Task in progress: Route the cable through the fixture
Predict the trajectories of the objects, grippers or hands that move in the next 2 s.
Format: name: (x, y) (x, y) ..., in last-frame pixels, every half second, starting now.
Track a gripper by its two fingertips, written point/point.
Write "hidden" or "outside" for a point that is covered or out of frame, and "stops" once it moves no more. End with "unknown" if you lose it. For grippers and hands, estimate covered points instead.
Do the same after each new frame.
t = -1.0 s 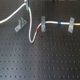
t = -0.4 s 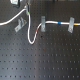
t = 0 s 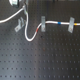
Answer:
white cable with colored bands: (34, 36) (33, 34) (32, 32) (32, 30) (32, 29)
robot gripper: (25, 14)/(27, 13) (22, 13)/(23, 12) (18, 11)/(20, 10) (17, 12)/(19, 11) (16, 15)/(17, 14)

